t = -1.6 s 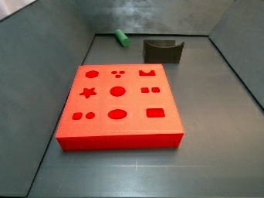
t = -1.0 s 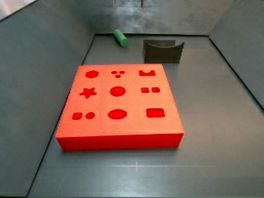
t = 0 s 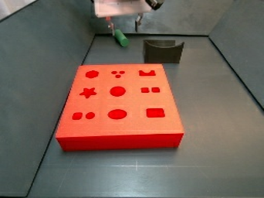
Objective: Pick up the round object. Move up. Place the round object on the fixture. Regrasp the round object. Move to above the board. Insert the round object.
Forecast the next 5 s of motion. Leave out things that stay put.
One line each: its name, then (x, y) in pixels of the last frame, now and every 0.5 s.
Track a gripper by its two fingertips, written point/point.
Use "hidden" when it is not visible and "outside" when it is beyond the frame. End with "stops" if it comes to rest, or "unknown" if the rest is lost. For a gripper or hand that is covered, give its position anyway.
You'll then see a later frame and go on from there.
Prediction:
green cylinder: (121, 38) (122, 38) (122, 38) (123, 37) (122, 37) (122, 33) (122, 22) (122, 7) hidden hidden hidden
gripper: (136, 33)/(116, 36) (134, 42)/(115, 45) (128, 43)/(120, 45) (129, 43)/(120, 44) (128, 43)/(119, 45) (128, 38)/(119, 39) (128, 27)/(119, 28) (128, 12)/(118, 13) outside outside outside

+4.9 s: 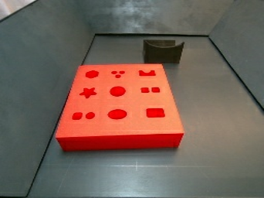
green cylinder: hidden hidden (165, 3) (165, 5) (164, 16) (163, 36) (163, 41) (163, 43) stops
gripper: outside outside (175, 5)/(162, 6) (175, 5)/(162, 6) (173, 17)/(161, 17) (171, 41)/(160, 41) (171, 45)/(160, 44) (180, 39)/(154, 38) (185, 18)/(157, 17) (190, 3)/(159, 1) (189, 2)/outside

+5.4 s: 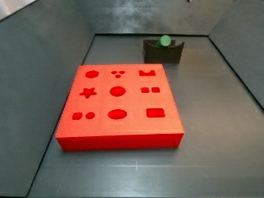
green cylinder: (163, 43) (163, 43) (163, 43) (163, 43) (163, 43) (163, 43) (163, 43) (163, 43) (163, 43) (165, 39) (174, 24)
gripper: (188, 2)/outside (187, 1)/outside outside outside outside (181, 0)/outside (176, 21)/(150, 21) (174, 37)/(150, 37) (174, 45)/(150, 45) (170, 42)/(159, 42) (180, 26)/(168, 26)

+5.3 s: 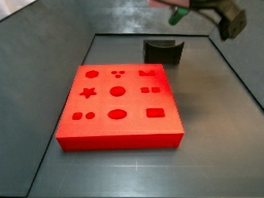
green cylinder: (179, 14) hidden hidden hidden hidden hidden hidden (130, 5) (117, 30) (113, 44) (118, 50)
gripper: (186, 14)/(173, 14) outside outside outside outside outside outside outside (130, 28)/(108, 27) (125, 42)/(104, 42) (130, 47)/(110, 47)

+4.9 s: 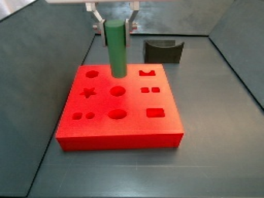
green cylinder: (117, 48) (121, 52) (119, 55) (117, 57) (115, 61) (118, 64) (120, 67) (116, 71) (115, 72) (116, 73) (116, 75)
gripper: (129, 46)/(109, 46) (133, 49)/(113, 50) (130, 52)/(111, 53) (127, 55)/(108, 56) (126, 58)/(106, 58) (131, 59)/(112, 60) (131, 64)/(112, 66) (126, 67)/(109, 68) (125, 69)/(107, 70) (125, 70)/(107, 71) (128, 71)/(109, 72)

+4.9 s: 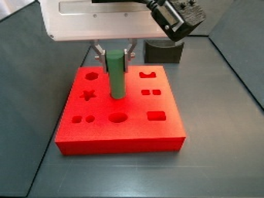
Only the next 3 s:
green cylinder: (116, 74) (112, 77) (108, 79) (114, 81) (119, 82) (125, 84) (123, 87)
red board with shaped holes: (120, 110) (116, 109) (112, 108) (117, 106) (122, 103) (128, 102) (126, 104)
gripper: (127, 71)/(109, 72) (130, 70)/(111, 71) (119, 76)/(101, 77) (122, 79)/(105, 79) (129, 78)/(113, 79) (135, 82)/(120, 84) (131, 86)/(115, 88)

